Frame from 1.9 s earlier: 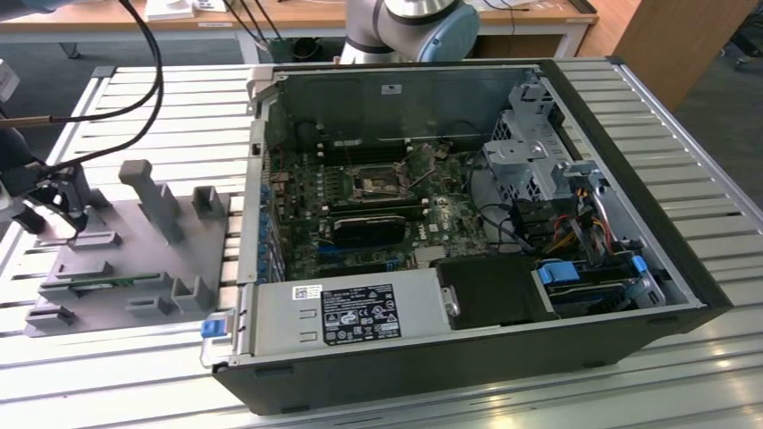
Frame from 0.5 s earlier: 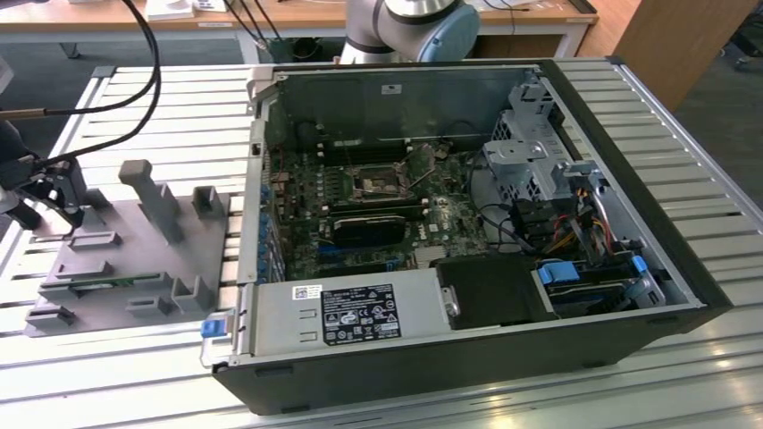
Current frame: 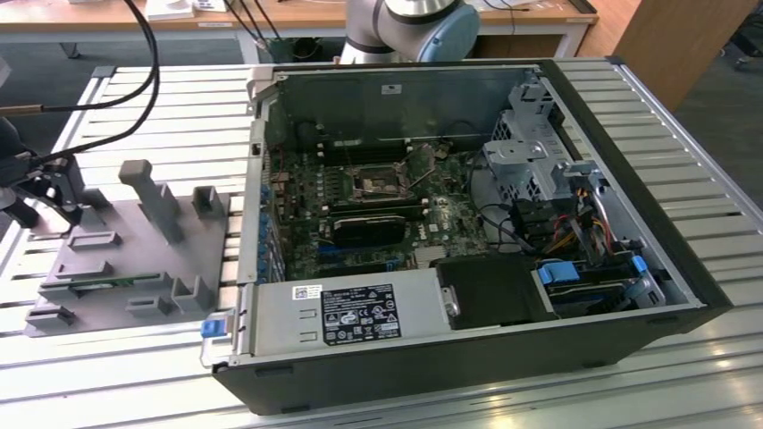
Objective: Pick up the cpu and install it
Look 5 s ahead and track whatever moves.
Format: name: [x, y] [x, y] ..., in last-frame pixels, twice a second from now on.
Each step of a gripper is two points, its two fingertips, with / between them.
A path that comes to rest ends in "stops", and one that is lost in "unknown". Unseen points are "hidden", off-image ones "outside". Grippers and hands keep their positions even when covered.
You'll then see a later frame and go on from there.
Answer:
square silver CPU chip: [51, 223] [50, 222] [48, 221] [46, 219] [45, 217] [43, 216] [42, 214] [40, 213] [38, 211] [35, 209] [33, 207]
gripper: [84, 238]/[47, 241] [82, 236]/[45, 239] [81, 235]/[43, 238] [80, 234]/[42, 236] [79, 232]/[40, 235] [77, 231]/[39, 234] [76, 230]/[37, 232] [75, 228]/[36, 231] [73, 227]/[34, 230] [71, 225]/[32, 228] [68, 222]/[28, 225]

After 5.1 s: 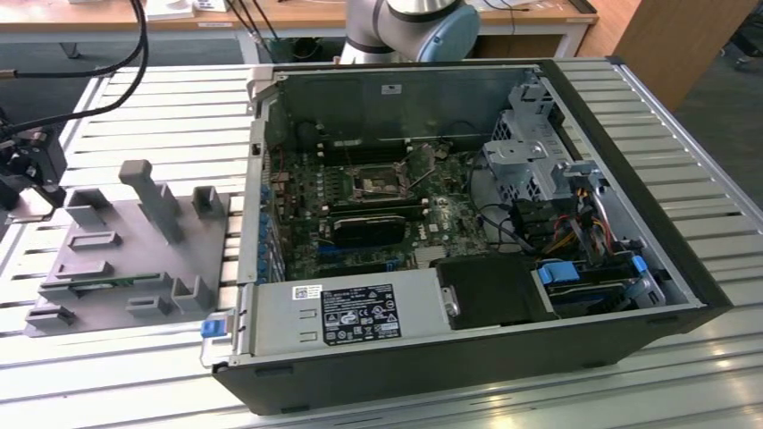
square silver CPU chip: [32, 206] [30, 204] [27, 201] [25, 199] [22, 196] [19, 193] [17, 191] [13, 187] [10, 184] [7, 180] [3, 176]
gripper: [67, 221]/[28, 224] [65, 219]/[25, 222] [64, 217]/[23, 220] [62, 215]/[22, 218] [60, 213]/[19, 216] [58, 210]/[17, 213] [56, 208]/[14, 211] [53, 205]/[11, 208] [50, 202]/[7, 204] [46, 198]/[4, 201] [44, 196]/[1, 198]

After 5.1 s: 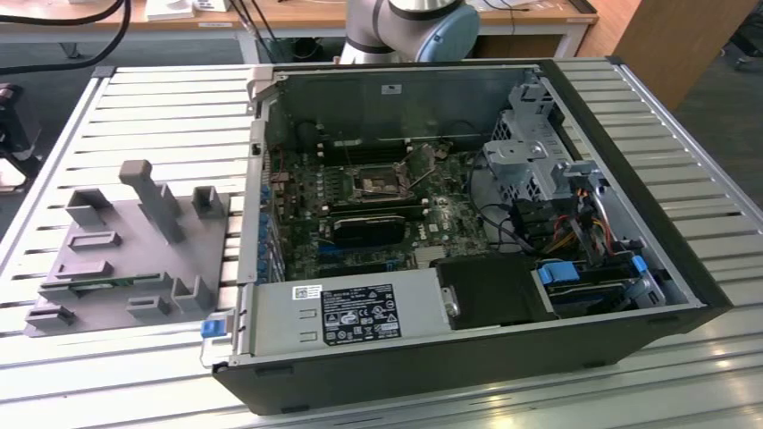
square silver CPU chip: [2, 175] [0, 172] [0, 167] [0, 162] [0, 160] hidden hidden hidden hidden hidden hidden
gripper: [43, 195]/[0, 198] [40, 191]/outside [36, 187]/outside [33, 183]/outside [29, 179]/outside [25, 175]/outside [19, 169]/outside [11, 161]/outside [4, 153]/outside outside outside

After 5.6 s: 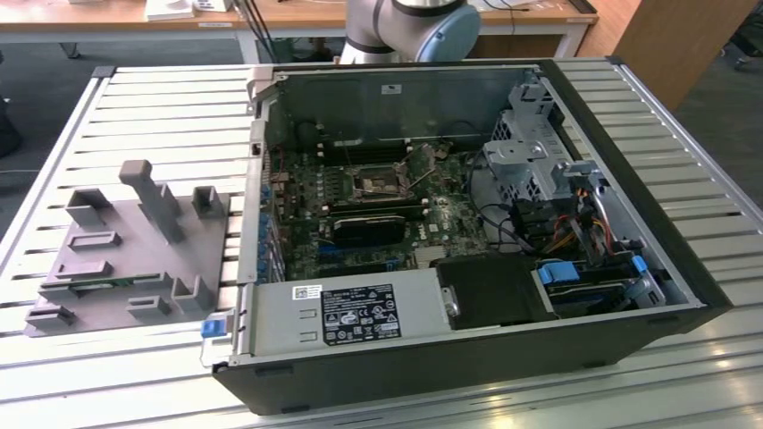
square silver CPU chip: hidden hidden [1, 117] [8, 116] [23, 116] [44, 115] [66, 114] [88, 114] [108, 113] [125, 112] [142, 111]
gripper: [9, 142]/outside [22, 141]/outside [38, 140]/outside [52, 139]/[3, 141] [66, 137]/[17, 140] [83, 136]/[34, 139] [104, 135]/[56, 138] [125, 133]/[78, 136] [143, 132]/[96, 135] [159, 131]/[112, 134] [174, 130]/[128, 133]

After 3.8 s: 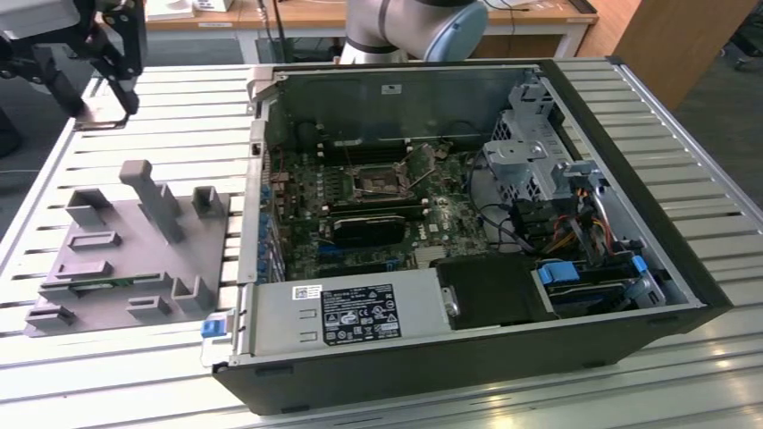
square silver CPU chip: [101, 113] [118, 112] [135, 111] [150, 110] [165, 108] [179, 106] [192, 104] [204, 102] [216, 100] [229, 98] [238, 97]
gripper: [136, 133]/[89, 135] [153, 131]/[106, 134] [168, 130]/[122, 133] [183, 129]/[137, 132] [197, 127]/[152, 130] [209, 125]/[164, 128] [221, 123]/[176, 125] [233, 120]/[189, 123] [245, 117]/[201, 120] [256, 114]/[213, 117] [267, 112]/[225, 115]

